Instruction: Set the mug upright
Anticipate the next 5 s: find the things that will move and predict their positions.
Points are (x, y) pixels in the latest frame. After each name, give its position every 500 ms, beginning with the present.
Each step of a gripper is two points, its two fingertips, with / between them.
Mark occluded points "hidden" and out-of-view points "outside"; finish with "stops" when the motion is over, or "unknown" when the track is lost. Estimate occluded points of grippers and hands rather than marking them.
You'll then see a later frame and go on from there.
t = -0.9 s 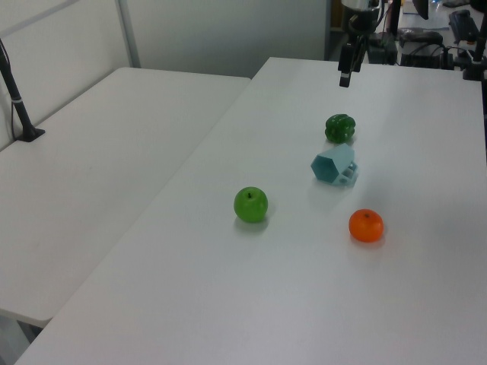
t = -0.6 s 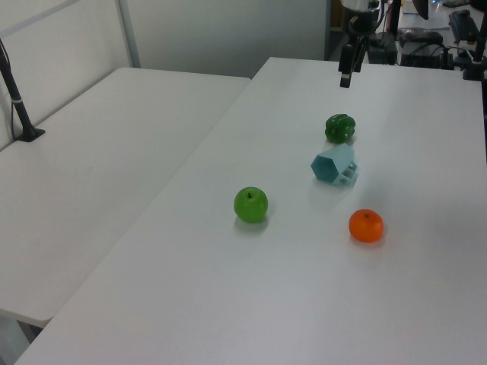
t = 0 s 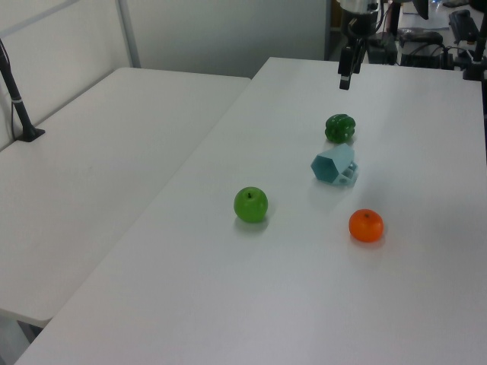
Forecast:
light blue hexagonal mug: (335, 165) (335, 165) (335, 165) (335, 165) (335, 165) (339, 165) (339, 164) (318, 152) (296, 148) (289, 149) (289, 152)
gripper: (354, 74)/(344, 89) (343, 92)/(335, 116) (331, 120)/(326, 151) (330, 136)/(326, 166) (329, 142)/(327, 166) (328, 149)/(327, 159) (326, 148)/(325, 152) (307, 131)/(306, 136) (289, 130)/(286, 133) stops

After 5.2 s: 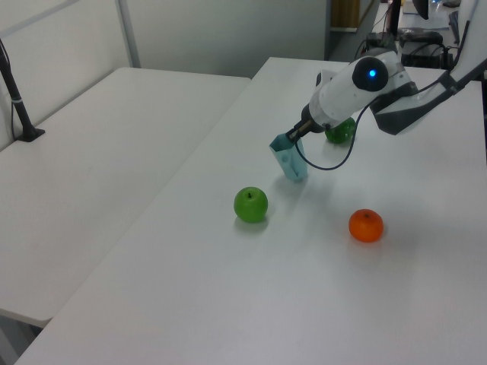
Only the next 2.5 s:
gripper: (293, 135)/(290, 137) (299, 135)/(286, 144) (305, 126)/(280, 137) (309, 114)/(284, 124) (330, 97)/(314, 113) (351, 64)/(338, 77)

